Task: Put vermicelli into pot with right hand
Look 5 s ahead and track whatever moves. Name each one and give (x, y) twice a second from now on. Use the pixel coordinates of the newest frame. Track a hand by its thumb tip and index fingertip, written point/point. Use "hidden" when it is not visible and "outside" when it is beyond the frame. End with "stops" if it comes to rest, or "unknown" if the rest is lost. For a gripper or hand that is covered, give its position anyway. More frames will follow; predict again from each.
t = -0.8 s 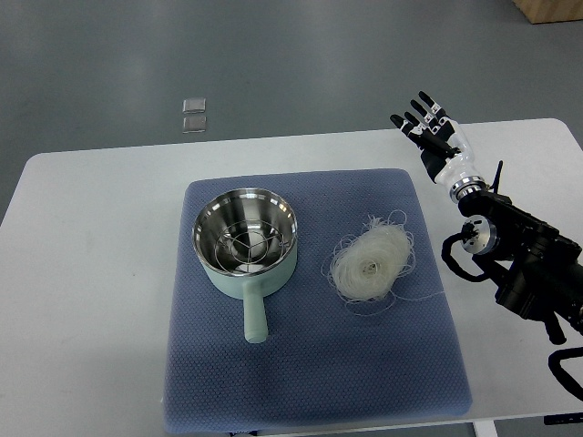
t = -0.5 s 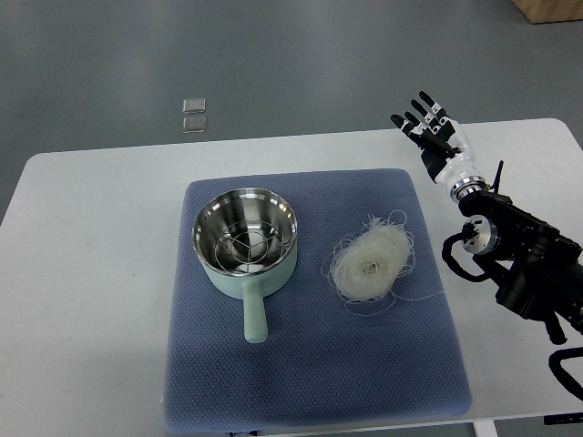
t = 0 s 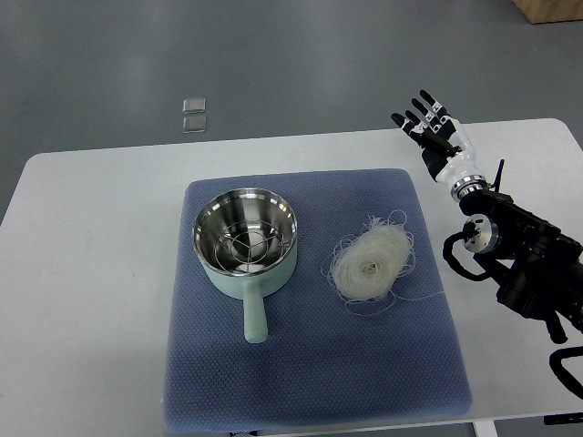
white vermicelli bundle: (371, 262) (371, 262) (371, 262) (371, 262) (371, 262) (371, 262) (371, 262) (371, 262) (368, 247) (357, 199) (295, 167)
right robot hand: (412, 134)/(394, 116) (404, 139)/(388, 103) (396, 144)/(383, 90) (396, 162)/(375, 97) (419, 225)/(359, 178) (413, 263)/(349, 223) (402, 279)/(341, 240) (396, 282)/(342, 249) (384, 260)/(347, 233) (367, 208)/(341, 183) (307, 175)/(277, 148)

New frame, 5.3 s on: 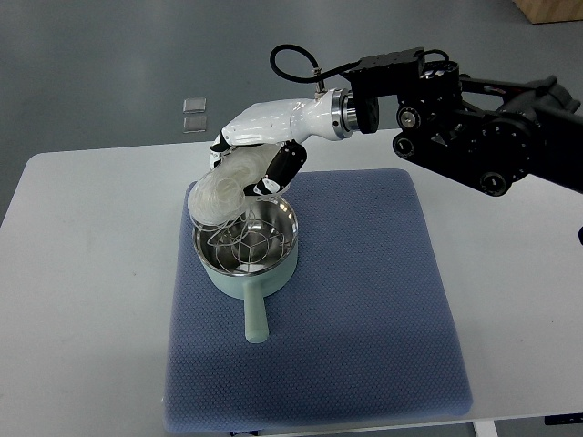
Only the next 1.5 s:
white vermicelli bundle: (232, 185) (234, 204) (236, 224) (238, 239)
right robot hand: (246, 190)/(212, 165) (251, 175)/(216, 130) (256, 160)/(220, 95) (260, 147)/(223, 67)

